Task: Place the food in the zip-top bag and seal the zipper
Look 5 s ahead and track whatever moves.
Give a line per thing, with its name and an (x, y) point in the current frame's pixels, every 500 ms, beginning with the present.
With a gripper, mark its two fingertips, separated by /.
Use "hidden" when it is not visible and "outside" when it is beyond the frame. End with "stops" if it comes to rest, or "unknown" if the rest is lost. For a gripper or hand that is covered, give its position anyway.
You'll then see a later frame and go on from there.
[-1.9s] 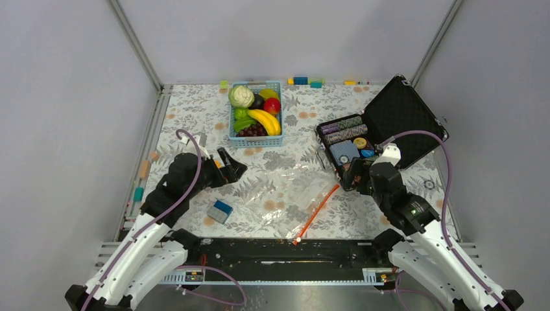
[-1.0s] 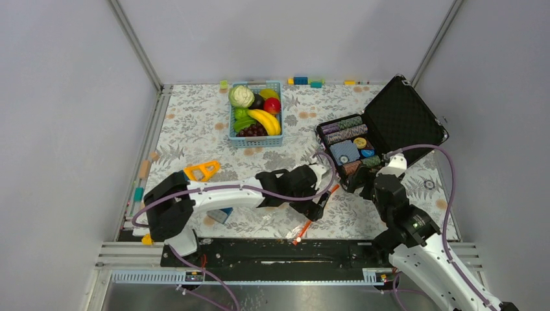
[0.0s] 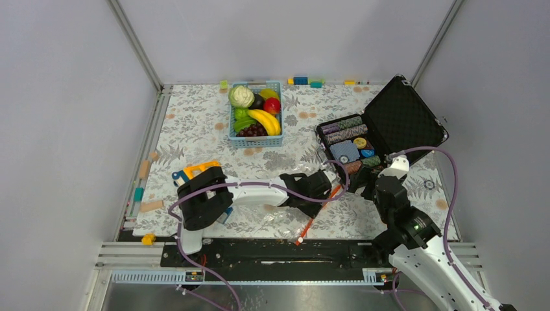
clear zip-top bag with orange zipper: (290, 199) (289, 199) (267, 183) (257, 182) (256, 184) (255, 187) (256, 187) (259, 188) (265, 189) (262, 188) (251, 185)
left gripper: (327, 200)/(315, 216) (322, 201)/(313, 213) (286, 184)/(282, 192) (273, 179)/(270, 186) (272, 179)/(270, 186) (272, 179)/(270, 186) (272, 179)/(270, 186) (274, 179)/(271, 189) (277, 178)/(276, 189) (265, 182)/(263, 189) (255, 181)/(252, 187)
right gripper: (361, 168)/(350, 191) (359, 168)/(348, 191) (326, 179)/(334, 197) (289, 164)/(302, 179) (274, 156)/(285, 169) (267, 157)/(276, 171) (267, 156)/(272, 174) (277, 163)/(280, 174) (277, 166)/(280, 176) (284, 167)/(288, 178) (281, 159)/(286, 178)

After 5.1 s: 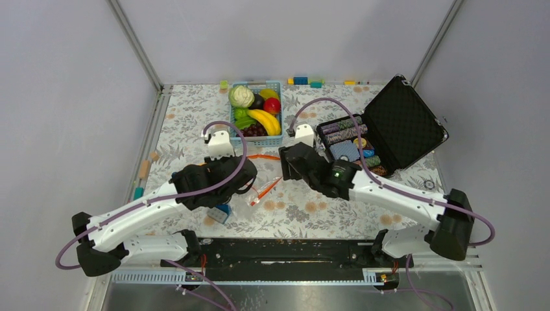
clear zip-top bag with orange zipper: (248, 184) (235, 183) (230, 180) (207, 144) (199, 143) (199, 144) (200, 144) (204, 149) (230, 162) (240, 169) (236, 170)
pale green cabbage: (242, 96) (242, 96) (242, 96) (242, 96) (242, 96) (242, 96) (242, 95) (258, 95) (279, 122) (276, 148) (267, 151)
left gripper: (252, 180)/(249, 186) (235, 170)/(232, 176) (226, 170)/(223, 175) (201, 133)/(198, 139) (196, 131)/(194, 137) (198, 133)/(195, 139) (202, 131)/(199, 137) (208, 136)/(204, 141) (240, 149)/(236, 154) (253, 153)/(249, 158) (249, 155)/(245, 160)
right gripper: (280, 156)/(284, 178) (266, 161)/(271, 183) (250, 150)/(257, 175) (257, 121)/(275, 123) (233, 93)/(248, 98) (233, 100)/(248, 106) (243, 92)/(252, 106) (261, 91)/(270, 106) (286, 119)/(302, 137) (283, 142)/(301, 158) (272, 144)/(291, 159)

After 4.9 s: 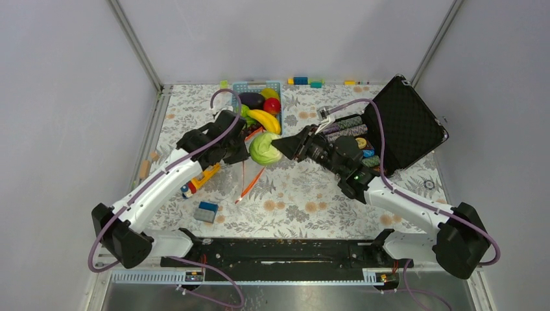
clear zip-top bag with orange zipper: (236, 170) (235, 174) (241, 176) (250, 178) (255, 178) (247, 171) (231, 159) (229, 156) (230, 155) (232, 156) (234, 159)
pale green cabbage: (266, 149) (271, 161) (265, 165) (265, 166) (251, 181) (239, 181) (223, 172) (222, 169) (222, 169) (225, 170) (229, 172)
yellow bananas: (266, 121) (266, 121) (266, 121) (266, 121) (266, 121) (266, 121) (266, 121) (267, 123) (287, 149) (295, 165) (298, 168)
red apple: (272, 106) (272, 106) (272, 106) (272, 106) (272, 106) (272, 106) (272, 106) (274, 107) (291, 132) hidden hidden
dark purple eggplant: (252, 101) (252, 101) (252, 101) (252, 101) (252, 101) (252, 101) (252, 101) (253, 101) (267, 127) (270, 143) (272, 147)
light blue plastic basket: (256, 114) (256, 114) (256, 114) (256, 114) (256, 114) (256, 114) (256, 114) (259, 115) (276, 141) (283, 157) (286, 160)
dark red grapes: (253, 131) (253, 131) (253, 131) (253, 131) (253, 131) (253, 131) (253, 131) (256, 132) (274, 161) (283, 179) (286, 182)
green leafy vegetable: (243, 124) (243, 124) (243, 124) (243, 124) (243, 124) (243, 124) (243, 124) (246, 125) (264, 152) (270, 171) (273, 175)
round green fruit: (242, 113) (242, 113) (242, 113) (242, 113) (242, 113) (242, 113) (242, 113) (244, 113) (260, 140) (264, 158) (266, 161)
yellow-green starfruit: (269, 95) (269, 95) (269, 95) (269, 95) (269, 95) (269, 95) (269, 95) (271, 96) (285, 120) (287, 134) (289, 136)
left gripper: (248, 155)/(244, 160) (254, 154)/(250, 159) (253, 158)/(248, 163) (258, 160)/(253, 165) (256, 161)/(250, 166) (238, 158)/(234, 163) (225, 150)/(221, 155) (221, 146)/(218, 151) (222, 145)/(219, 151) (225, 147)/(221, 153) (227, 152)/(223, 157)
right gripper: (272, 143)/(291, 158) (274, 154)/(291, 168) (266, 160)/(278, 174) (265, 158)/(274, 173) (262, 163)/(275, 179) (270, 146)/(283, 162) (275, 126)/(282, 131) (280, 131)/(286, 135) (303, 158)/(309, 162) (303, 167)/(312, 175) (286, 158)/(300, 174)

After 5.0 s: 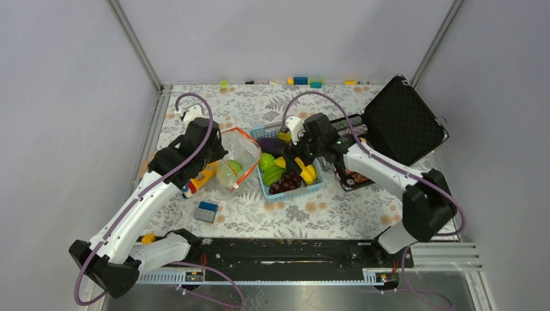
yellow bananas: (298, 168) (298, 169) (299, 167) (293, 158) (251, 151) (244, 152) (246, 165) (246, 167) stops
right gripper: (284, 157)/(299, 174) (277, 162)/(296, 174) (289, 157)/(301, 169) (289, 146)/(297, 163) (247, 147)/(262, 166) (242, 147)/(255, 167) (245, 162)/(256, 178) (244, 169)/(253, 186) (258, 156)/(265, 179) (286, 146)/(289, 169) (275, 148)/(284, 166)

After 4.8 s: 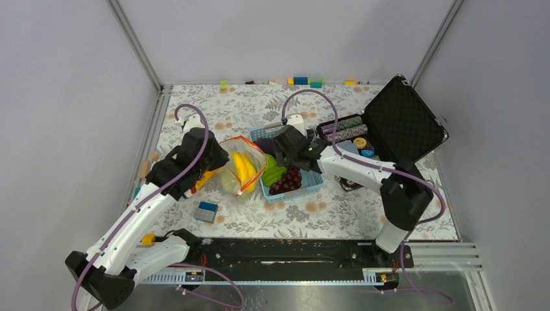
red apple: hidden hidden hidden hidden hidden (260, 152) (247, 164) (248, 166) (250, 167) stops
right gripper: (276, 149)/(284, 167) (273, 147)/(285, 166) (274, 149)/(286, 166) (277, 148)/(287, 164) (285, 142)/(289, 158) (270, 142)/(265, 164) (245, 154)/(254, 171) (252, 155)/(263, 172) (272, 148)/(278, 168) (279, 140)/(283, 161) (271, 131)/(282, 150)

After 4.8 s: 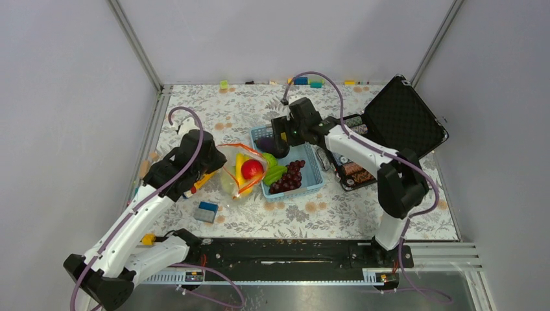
dark purple eggplant: (272, 147) (270, 149) (267, 150) (266, 150) (266, 148) (265, 146) (267, 146) (277, 149) (280, 156) (271, 163) (255, 167)
right gripper: (273, 130)/(283, 149) (267, 134)/(280, 153) (263, 137)/(276, 156) (264, 137)/(273, 158) (268, 134)/(269, 156) (268, 132)/(269, 152) (269, 134)/(274, 153) (282, 138)/(284, 157) (290, 144)/(287, 165) (282, 153)/(280, 176) (249, 158)/(255, 182)

